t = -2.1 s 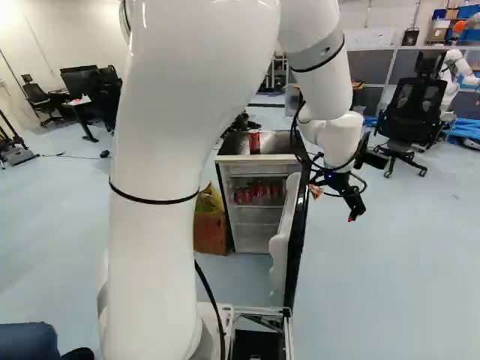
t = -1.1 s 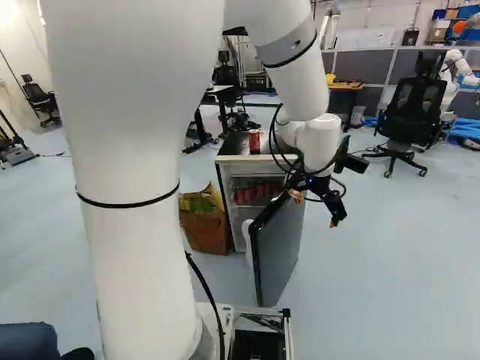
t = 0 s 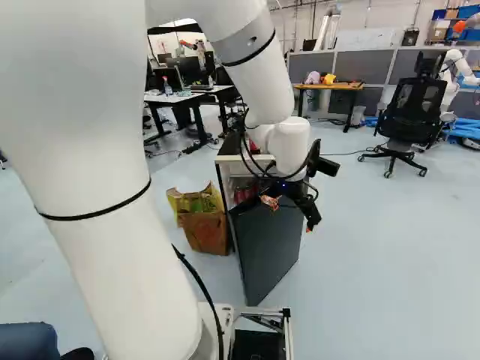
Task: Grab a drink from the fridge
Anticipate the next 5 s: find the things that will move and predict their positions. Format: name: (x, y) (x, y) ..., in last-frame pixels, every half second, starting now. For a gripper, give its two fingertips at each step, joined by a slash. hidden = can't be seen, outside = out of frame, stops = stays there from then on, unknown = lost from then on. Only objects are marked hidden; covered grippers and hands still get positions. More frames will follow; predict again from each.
black mini fridge door: (269, 233) (267, 230) (265, 227) (265, 225) (264, 223) (263, 221) (263, 219) (263, 218) stops
black two-finger gripper: (275, 202)/(308, 230) (263, 203)/(295, 229) (253, 202)/(287, 225) (244, 200)/(278, 220) (235, 198)/(270, 214) (227, 196)/(263, 209) (225, 192)/(260, 203) (222, 189)/(257, 198) (222, 187)/(257, 195) (223, 184)/(257, 192) (224, 181)/(258, 188)

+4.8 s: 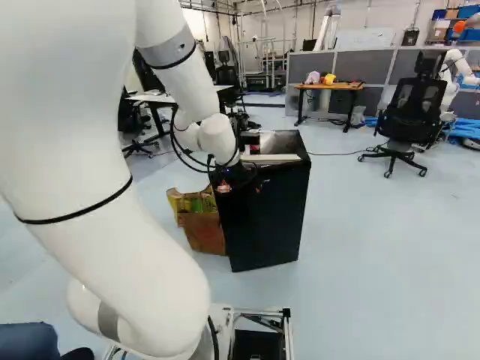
black two-finger gripper: (223, 182)/(258, 190) (225, 180)/(259, 186) (226, 178)/(259, 182) (227, 175)/(259, 180) (227, 173)/(259, 178) (227, 172)/(259, 177) (227, 171)/(259, 177) (227, 171)/(259, 176) (226, 175)/(259, 180) (226, 177)/(259, 180) (228, 169)/(261, 172)

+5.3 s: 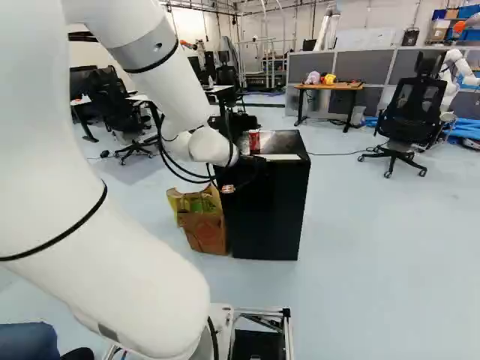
black two-finger gripper: (229, 160)/(263, 164) (234, 147)/(266, 148) (235, 140)/(266, 141) (237, 138)/(267, 138) (238, 138)/(267, 139) (239, 139)/(268, 140) (241, 139)/(270, 139) (243, 138)/(271, 139) stops

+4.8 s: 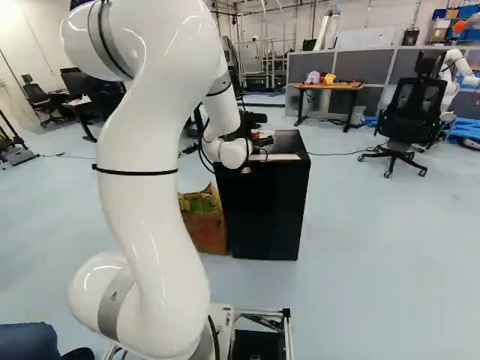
red soda can: (254, 142) (256, 142) (255, 139) (255, 136) (250, 137) (243, 141) (236, 146) (226, 158) (220, 171) (217, 175) (217, 176)
black two-finger gripper: (244, 138)/(273, 139) (250, 138)/(264, 139) (249, 135)/(264, 137) (249, 133)/(263, 134) (244, 134)/(259, 136) (237, 138)/(253, 139) (229, 143)/(246, 144) (218, 154)/(236, 156) (210, 166)/(229, 168) (208, 171)/(227, 173) (208, 172)/(227, 173)

